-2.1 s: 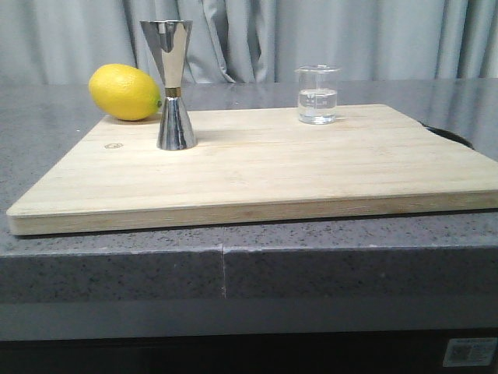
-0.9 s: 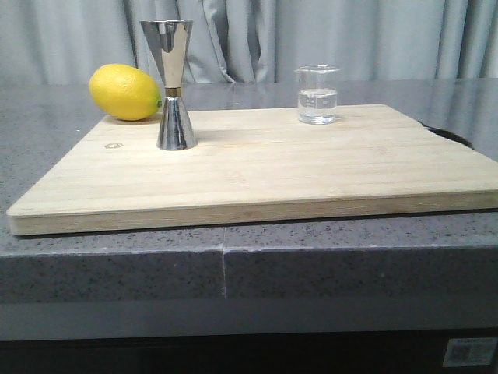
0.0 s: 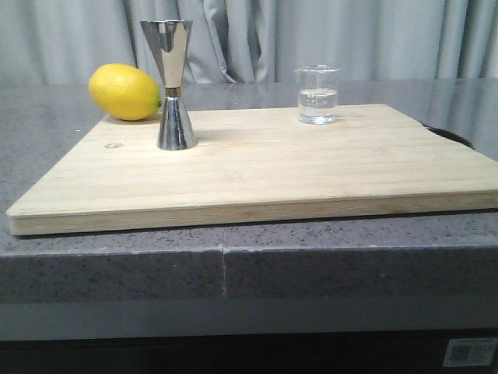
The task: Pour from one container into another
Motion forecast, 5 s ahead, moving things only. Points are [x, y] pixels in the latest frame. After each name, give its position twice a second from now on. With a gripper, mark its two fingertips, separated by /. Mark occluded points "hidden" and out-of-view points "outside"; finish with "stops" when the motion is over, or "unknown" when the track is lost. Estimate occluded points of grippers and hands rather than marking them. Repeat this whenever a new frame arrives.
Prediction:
robot's left gripper: outside outside outside outside outside outside outside outside outside outside/[95, 6] [67, 15]/[95, 16]

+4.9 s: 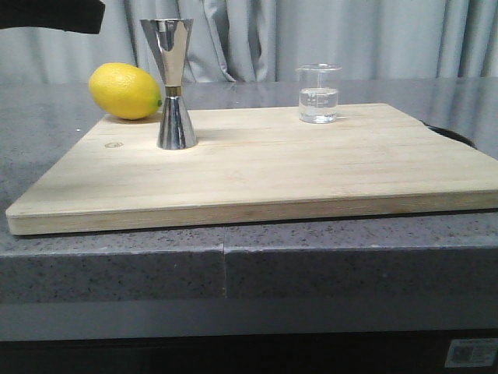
steel double-cone jigger: [171, 83] [171, 83] [171, 83] [171, 83] [171, 83] [171, 83] [179, 73] [196, 63] [202, 58] [208, 53] [208, 54]
robot's left gripper: [55, 6]/[88, 10] [123, 85]/[141, 85] [143, 96]/[159, 103] [185, 102]/[202, 110] [189, 101]/[199, 106] [192, 101]/[197, 104] [199, 92]/[202, 94] [216, 83]/[219, 84] [231, 67]/[234, 68] stops
robot's right gripper: outside outside outside outside outside outside outside [428, 7]/[492, 1] [384, 55]/[439, 52] [347, 95]/[394, 94] [323, 83]/[367, 80]

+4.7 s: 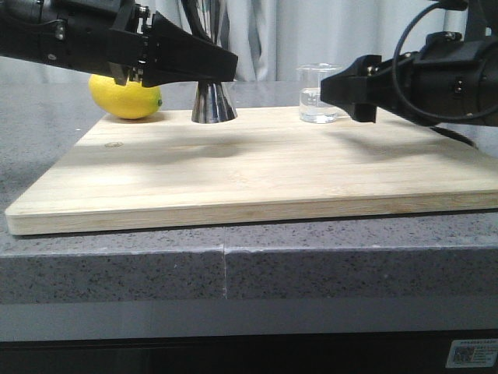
small clear glass beaker: [318, 94] [318, 94] [318, 94] [318, 94] [318, 94] [318, 94] [319, 94] [320, 93] [321, 92] [320, 58] hidden
robot's right gripper: [335, 91]/[381, 88] [316, 86]/[359, 84] [303, 89]/[344, 86] [300, 95]/[340, 92] [300, 95]/[339, 92] [304, 95]/[335, 93] [305, 102]/[333, 100] [306, 100]/[331, 98] [307, 101]/[332, 98] [308, 70]/[332, 65] outside

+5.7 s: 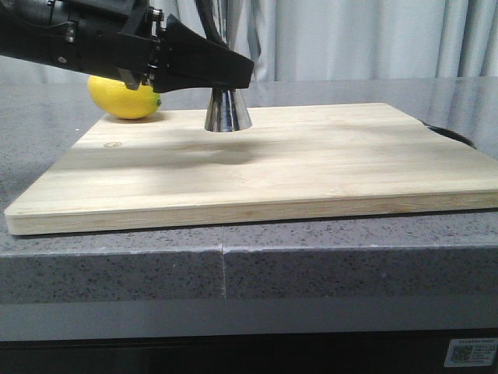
steel double-cone jigger: [223, 58] [224, 58] [239, 61] [238, 62] [238, 65] [237, 67] [237, 68] [237, 68] [241, 70] [245, 73] [244, 75]
robot's left gripper: [247, 73]/[250, 74] [251, 73]/[254, 74] [264, 76]/[267, 77] [264, 77]/[267, 78] [264, 79]/[266, 80] [263, 82]/[265, 84] [263, 83]/[265, 85] [263, 83]/[265, 85] [266, 86]/[268, 87] [271, 89]/[273, 90] [271, 90]/[273, 92]

